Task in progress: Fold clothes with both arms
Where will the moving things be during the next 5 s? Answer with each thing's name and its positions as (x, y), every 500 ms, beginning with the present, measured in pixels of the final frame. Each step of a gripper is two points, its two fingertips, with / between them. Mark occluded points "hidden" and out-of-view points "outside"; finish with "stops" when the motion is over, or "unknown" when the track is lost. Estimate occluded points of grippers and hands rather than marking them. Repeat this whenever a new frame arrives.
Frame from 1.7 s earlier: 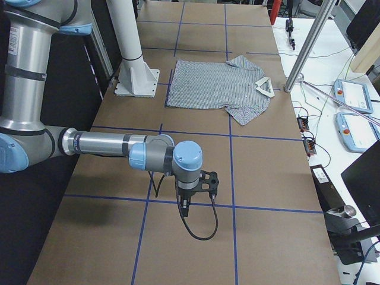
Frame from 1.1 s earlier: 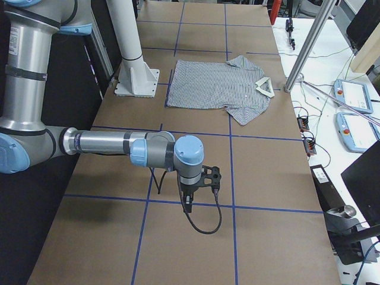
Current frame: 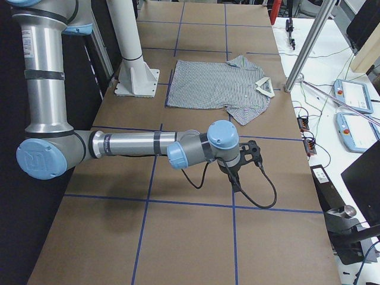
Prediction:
robot's left gripper: outside outside (238, 1)/(232, 6) stops
robot's right gripper: (229, 168)/(235, 188) (249, 134)/(251, 153) (253, 113)/(254, 128) (248, 108)/(248, 122) (245, 112)/(244, 123) (244, 115)/(243, 124) (242, 120)/(241, 127) (242, 122)/(241, 128) (242, 123)/(242, 127) (243, 123)/(243, 123) (249, 109)/(249, 109)

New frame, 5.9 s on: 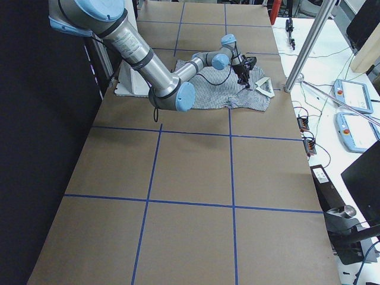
robot's left gripper: (238, 1)/(232, 6) (238, 2)/(232, 6) (238, 11)/(233, 14) (242, 27)/(240, 30) (245, 44)/(245, 47) (244, 52)/(244, 56) (242, 55)/(242, 59) (241, 57)/(241, 60) (241, 58)/(241, 58) (244, 57)/(244, 57) (242, 69)/(243, 69)
robot's right gripper: (247, 88)/(247, 88) (248, 84)/(246, 89) (254, 82)/(253, 93) (252, 105)/(255, 118) (245, 119)/(249, 136) stops

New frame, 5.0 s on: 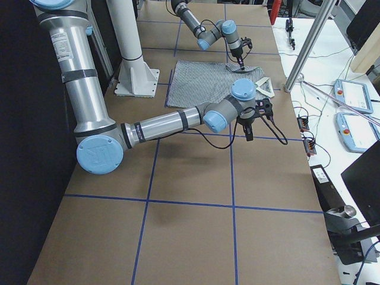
robot's left gripper: (242, 70)/(243, 70) (241, 70)/(242, 74) (233, 60)/(232, 66) (212, 54)/(210, 59) (194, 56)/(192, 61) (185, 59)/(185, 62) (183, 59)/(183, 63) (181, 60)/(180, 63) stops
robot's right gripper: (245, 122)/(249, 138) (245, 119)/(249, 136) (231, 106)/(231, 122) (199, 99)/(194, 112) (182, 98)/(177, 108) (181, 96)/(175, 106) (180, 96)/(175, 106) (180, 96)/(175, 106) (180, 97)/(175, 106) (180, 97)/(175, 107) (177, 96)/(172, 104)

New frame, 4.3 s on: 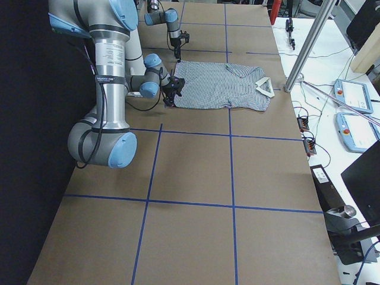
robot's left gripper: (180, 61)/(179, 64) (179, 62)/(179, 63) (178, 62)/(178, 62) (178, 63)/(178, 63) (178, 63)/(178, 63) (178, 63)/(178, 63) (172, 49)/(172, 49) (175, 34)/(175, 34) (206, 37)/(206, 37) (223, 47)/(223, 47) (233, 57)/(233, 57)
robot's right gripper: (180, 97)/(175, 107) (179, 96)/(173, 106) (174, 98)/(170, 105) (173, 101)/(169, 107) (173, 103)/(170, 107) (172, 102)/(172, 102) (171, 87)/(171, 87) (171, 73)/(171, 73) (203, 76)/(202, 76) (228, 89)/(228, 89) (241, 101)/(241, 101)

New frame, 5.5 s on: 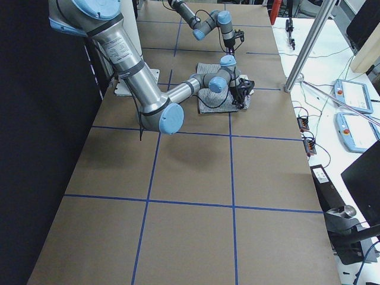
striped polo shirt: (223, 89) (223, 89) (223, 89) (223, 89) (223, 89) (223, 89) (223, 87) (228, 82) (234, 76) (239, 72) (239, 72)
robot's left gripper: (233, 61)/(233, 62) (231, 59)/(231, 62) (220, 53)/(218, 59) (204, 62)/(203, 66) (201, 65)/(201, 67) (199, 67)/(199, 67) (204, 64)/(204, 64) (230, 54)/(230, 54) (253, 51)/(253, 51) (258, 42)/(256, 47) (257, 38)/(255, 46)
robot's right gripper: (242, 108)/(242, 108) (245, 106)/(243, 111) (242, 101)/(241, 113) (239, 101)/(239, 113) (239, 101)/(239, 113) (239, 102)/(239, 114) (239, 102)/(239, 114) (240, 102)/(239, 114) (240, 102)/(239, 114) (243, 97)/(240, 108) (250, 83)/(245, 91)

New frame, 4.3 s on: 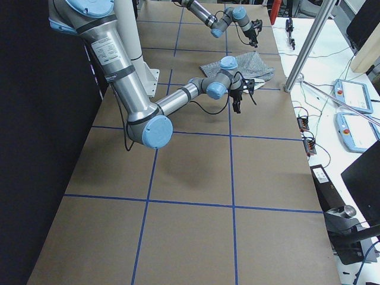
striped polo shirt: (239, 72) (239, 72) (239, 72) (239, 72) (239, 72) (239, 72) (237, 75) (234, 80) (231, 85) (229, 89) (229, 89)
robot's left gripper: (256, 46)/(256, 48) (258, 38)/(255, 46) (257, 38)/(255, 46) (257, 38)/(255, 46) (257, 38)/(255, 46) (257, 38)/(255, 46) (257, 37)/(254, 46) (257, 38)/(254, 46) (257, 39)/(254, 47) stops
robot's right gripper: (241, 101)/(239, 113) (248, 85)/(243, 95) (250, 83)/(245, 90) (247, 86)/(242, 93) (246, 87)/(242, 93) (246, 89)/(244, 92) (246, 87)/(245, 88) (236, 93)/(236, 94) (223, 101)/(222, 102) (219, 103)/(217, 108) (213, 87)/(208, 96)

